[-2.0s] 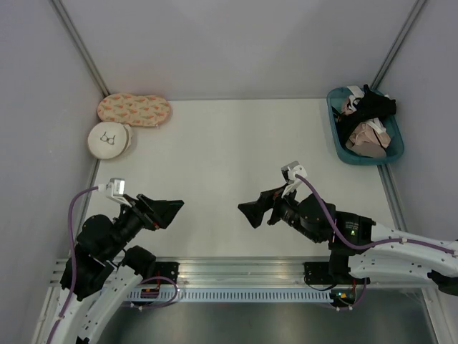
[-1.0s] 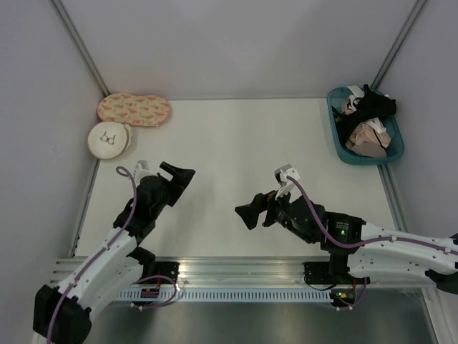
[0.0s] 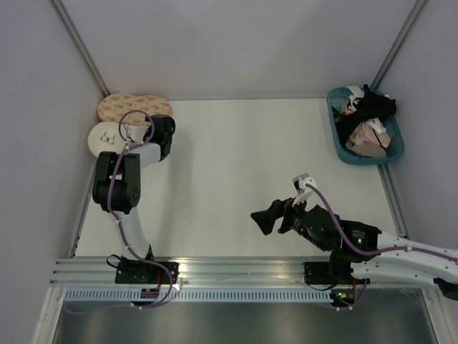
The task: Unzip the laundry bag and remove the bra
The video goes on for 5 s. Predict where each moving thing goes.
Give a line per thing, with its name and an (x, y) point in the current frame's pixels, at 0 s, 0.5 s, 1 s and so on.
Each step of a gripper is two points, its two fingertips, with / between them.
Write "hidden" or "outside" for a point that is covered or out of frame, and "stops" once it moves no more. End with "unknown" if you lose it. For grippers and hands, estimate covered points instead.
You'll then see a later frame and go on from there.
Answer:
peach floral laundry bag: (134, 110) (134, 110) (135, 108) (142, 105) (185, 114) (232, 165) (222, 189) stops
robot's left gripper: (165, 142)/(167, 122) (160, 139)/(158, 119) (153, 125)/(152, 122) (163, 118)/(163, 117) (184, 125)/(184, 124) (217, 182)/(217, 182) (214, 211)/(215, 211) (203, 220)/(210, 211) (187, 231)/(200, 218) (201, 212)/(204, 209) (206, 209)/(206, 209)
robot's right gripper: (252, 214)/(271, 206) (252, 219)/(273, 212) (250, 222)/(272, 216) (245, 224)/(267, 217) (257, 216)/(276, 210) (264, 209)/(286, 204) (251, 213)/(273, 207) (251, 214)/(274, 208) (252, 213)/(275, 207) (253, 213)/(275, 207) (250, 217)/(271, 211)

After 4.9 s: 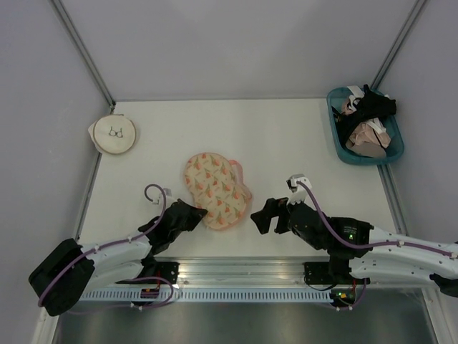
peach floral laundry bag: (217, 190) (231, 182) (239, 181) (240, 185) (243, 184) (246, 184) (248, 184) (250, 187) (255, 192) (243, 189) (203, 175)
robot's left gripper: (205, 210)/(205, 210) (218, 192)/(218, 192) (222, 190)/(222, 190) (224, 196)/(224, 196) (228, 196)/(228, 196) (230, 196)/(230, 196) (231, 195)/(231, 195) (234, 197)/(234, 197) (236, 197)/(236, 197) (235, 196)/(235, 196) (199, 180)/(199, 180)
robot's right gripper: (252, 216)/(273, 210) (228, 245)/(249, 230) (228, 234)/(253, 221) (221, 218)/(245, 208) (221, 209)/(240, 202) (226, 207)/(232, 205) (232, 207)/(232, 207) (240, 213)/(240, 213) (243, 215)/(243, 215) (247, 216)/(247, 216) (274, 218)/(274, 218)

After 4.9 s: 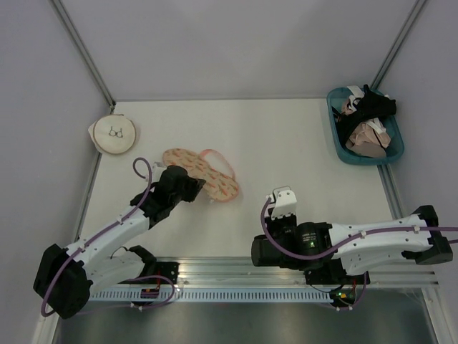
peach floral laundry bag: (202, 175) (205, 177) (211, 178) (214, 178) (216, 178) (217, 178) (213, 178) (213, 179) (219, 181) (222, 182) (225, 183)
robot's left gripper: (203, 181)/(203, 181) (202, 183)/(202, 183) (208, 185)/(208, 185) (211, 186)/(211, 186) (212, 187)/(212, 187) (213, 188)/(213, 188) (206, 185)/(206, 185) (207, 191)/(207, 191) (211, 190)/(211, 190) (212, 190)/(212, 190) (217, 194)/(217, 194)
robot's right gripper: (272, 218)/(272, 218) (253, 223)/(268, 218) (227, 221)/(244, 214) (215, 215)/(230, 209) (218, 208)/(223, 206) (229, 205)/(229, 205) (247, 212)/(247, 212) (234, 220)/(247, 215) (219, 223)/(230, 217) (228, 216)/(228, 216) (240, 218)/(240, 218)

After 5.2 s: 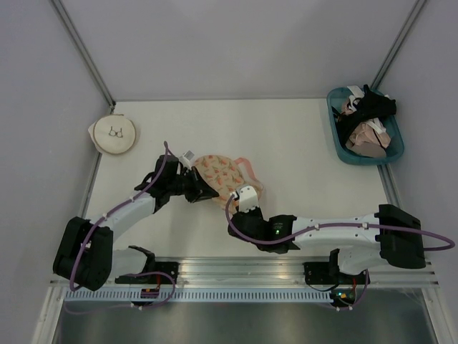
peach floral laundry bag: (228, 183) (229, 189) (238, 188) (240, 193) (231, 197) (228, 196) (232, 192) (241, 185) (247, 183) (249, 187) (244, 194)
robot's left gripper: (217, 194)/(217, 194) (221, 201)/(221, 201) (219, 206)/(230, 204) (194, 210)/(209, 204) (200, 232)/(209, 218) (202, 231)/(206, 222) (205, 217)/(205, 217) (212, 202)/(212, 202) (214, 197)/(214, 197) (211, 188)/(223, 181) (198, 223)/(207, 213)
robot's right gripper: (244, 219)/(244, 219) (257, 225)/(257, 225) (266, 224)/(266, 224) (254, 228)/(254, 228) (210, 238)/(210, 238) (210, 233)/(210, 233) (215, 231)/(215, 231) (240, 222)/(240, 222) (262, 208)/(262, 208) (265, 206)/(265, 206) (239, 213)/(239, 213)

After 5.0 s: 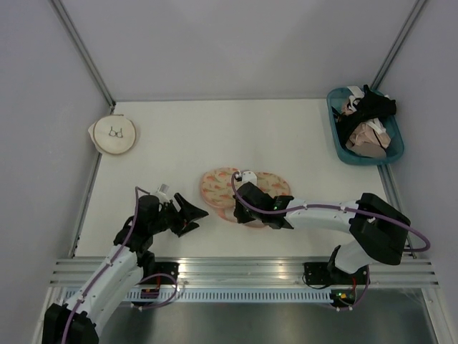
peach floral laundry bag: (244, 195) (233, 205) (232, 204) (230, 199) (225, 188) (237, 180) (238, 180) (229, 181) (222, 185) stops
robot's left gripper: (198, 223)/(207, 213) (203, 221)/(210, 206) (214, 204)/(214, 204) (212, 201)/(212, 201) (204, 189)/(204, 189) (217, 180)/(217, 180) (208, 187)/(218, 181) (200, 214)/(211, 206) (199, 222)/(209, 208) (205, 211)/(207, 208) (206, 203)/(206, 203)
robot's right gripper: (235, 213)/(235, 213) (219, 221)/(219, 221) (218, 223)/(218, 223) (227, 219)/(227, 219) (243, 227)/(243, 227) (269, 214)/(269, 214) (275, 208)/(275, 208) (243, 226)/(243, 226) (213, 229)/(213, 229) (206, 225)/(206, 225) (213, 229)/(213, 229)

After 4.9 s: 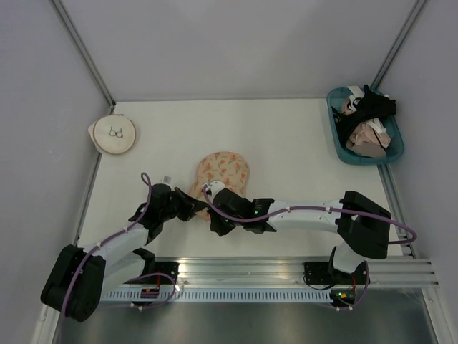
peach floral laundry bag: (220, 188) (228, 184) (229, 183) (230, 185) (230, 185) (230, 185) (231, 185) (234, 184) (238, 185) (255, 186) (255, 186)
robot's left gripper: (206, 204)/(206, 204) (210, 199)/(210, 199) (212, 201)/(214, 199) (196, 205)/(210, 197) (184, 202)/(194, 197) (180, 207)/(189, 202) (169, 206)/(178, 200) stops
robot's right gripper: (212, 228)/(212, 228) (238, 226)/(238, 226) (253, 213)/(253, 213) (261, 211)/(273, 207) (234, 213)/(254, 203) (206, 209)/(213, 204) (214, 206)/(214, 206) (223, 204)/(223, 204) (283, 173)/(283, 173) (288, 179)/(305, 186) (245, 187)/(262, 190)

